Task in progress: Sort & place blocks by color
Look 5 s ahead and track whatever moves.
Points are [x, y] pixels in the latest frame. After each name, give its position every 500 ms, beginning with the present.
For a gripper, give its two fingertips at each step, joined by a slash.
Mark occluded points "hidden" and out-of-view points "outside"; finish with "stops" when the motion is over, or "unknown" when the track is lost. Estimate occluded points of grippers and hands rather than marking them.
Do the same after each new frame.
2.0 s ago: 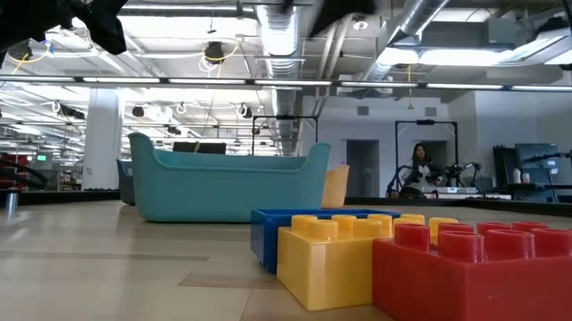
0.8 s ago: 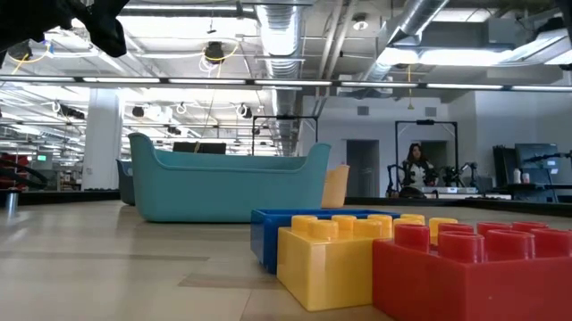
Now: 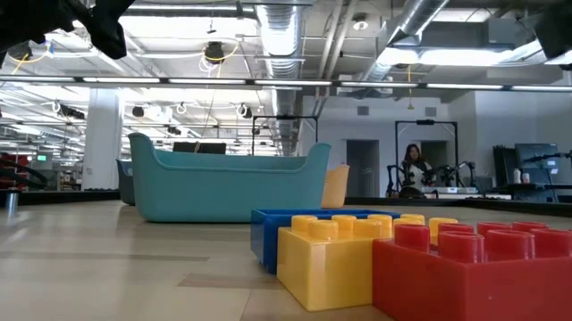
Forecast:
robot's left gripper: outside outside outside outside [146, 1]/outside outside outside outside [356, 76]/[285, 55] [371, 138]/[347, 160] [360, 124]/[332, 171]
robot's right gripper: outside outside outside [415, 160]/[410, 160] [276, 96]/[284, 105] [280, 86]/[297, 109] [356, 45]/[364, 58] [453, 32]/[456, 48] [456, 64]/[460, 79] [452, 61]/[455, 76] [451, 61]/[454, 76]

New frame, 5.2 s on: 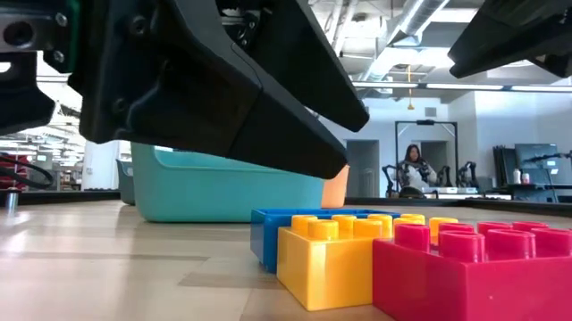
yellow block: [368, 260] [368, 260] [368, 260] [392, 263] [295, 263] [98, 248] [54, 230] [54, 230] [46, 223] [34, 210] [96, 122]
red block: [481, 278] [481, 278] [481, 278] [491, 280] [500, 282] stops
robot's left gripper: [364, 115]/[342, 158] [308, 180]/[248, 244] [354, 101]/[264, 181] [394, 129]/[339, 186] [355, 214]/outside [145, 182]/[12, 223] [108, 127]/[26, 112] [88, 173]/[20, 151] [70, 193]/outside [77, 245]/[8, 272] [90, 88]/[39, 74]
robot's right gripper: [447, 58]/[451, 73] [446, 57]/[450, 72] [439, 56]/[443, 71] [438, 55]/[442, 70] [443, 52]/[446, 67] [441, 46]/[444, 63] [442, 41]/[445, 59] [429, 48]/[433, 64] [426, 51]/[431, 67] stops

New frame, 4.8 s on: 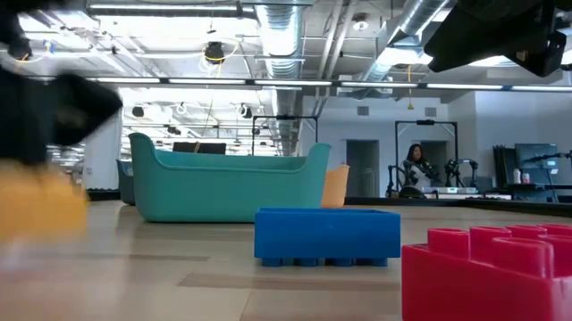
blue block: [327, 237] [327, 237] [327, 237] [327, 237] [327, 237] [330, 236] [342, 231] [355, 226] stops
yellow block: [27, 202] [199, 2] [271, 71] hidden hidden hidden hidden hidden hidden hidden hidden
robot's left gripper: [22, 231]/outside outside [273, 74]/[273, 69] [271, 113]/[275, 105] outside outside outside outside outside stops
robot's right gripper: [423, 52]/[427, 67] [418, 53]/[423, 67] [416, 56]/[422, 70] [411, 61]/[417, 74] [398, 65]/[403, 84] [266, 135]/[278, 165] [218, 151]/[233, 173] [353, 177]/[364, 184] [529, 161]/[509, 181] outside/[518, 189] [545, 65]/[433, 141]

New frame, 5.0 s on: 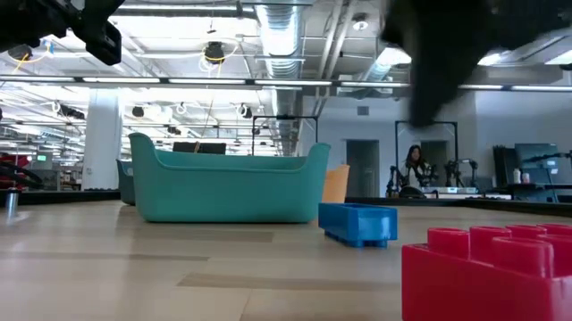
red block: [504, 283] [504, 283] [504, 283] [508, 283] [494, 272] [324, 108] [182, 3] [180, 34] [204, 145] hidden hidden
robot's left gripper: outside [130, 2]/outside [131, 5]/outside [130, 4]/outside [130, 4]/outside [133, 7]/outside [128, 2]/outside [148, 24]/outside [154, 40]/[135, 9] [154, 40]/[136, 10] [152, 32]/outside
robot's right gripper: [545, 65]/[433, 141] outside/[360, 13] [557, 42]/[446, 119] outside/[479, 229] outside/[505, 298] [266, 79]/[283, 92] outside [167, 24]/[181, 32] [192, 133]/[206, 138] [196, 125]/[219, 134] [252, 36]/[270, 40]

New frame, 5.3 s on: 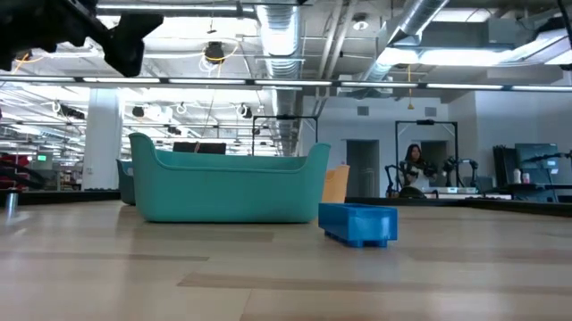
blue block: [357, 225] [357, 225] [357, 225] [357, 225] [356, 221] [350, 209] [355, 221] [316, 171] [219, 54] [154, 105] hidden
teal plastic bin: [229, 183] [229, 183] [229, 183] [229, 183] [219, 177] [172, 156] [127, 175] stops
robot's left gripper: [161, 18]/outside [213, 25]/outside outside [334, 3]/outside [380, 173]/[335, 187] [366, 222]/[314, 242] [356, 228]/[310, 244] [315, 170]/[304, 169] [225, 55]/[218, 52] [150, 121]/[144, 117] [137, 135]/[137, 127]
robot's right gripper: [287, 3]/[300, 7] outside outside outside outside outside outside outside outside outside outside

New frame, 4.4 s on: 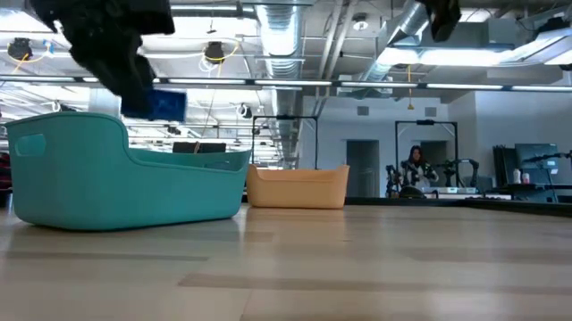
blue block: [154, 105] hidden hidden hidden [191, 182] hidden hidden hidden hidden hidden hidden
teal plastic bin: [127, 175] [127, 175] [126, 175] [126, 174] [151, 173] [192, 177] [201, 183] stops
robot's left gripper: [156, 114]/[151, 109] [141, 131]/[136, 120] [115, 154]/[119, 153] [126, 160]/[124, 160] [200, 126]/[200, 126] [228, 144]/[228, 144] [247, 139]/[245, 136] [230, 13]/[225, 2] outside outside [120, 10]/[120, 10]
robot's right gripper: outside outside outside outside outside outside outside outside outside outside [444, 71]/[444, 71]

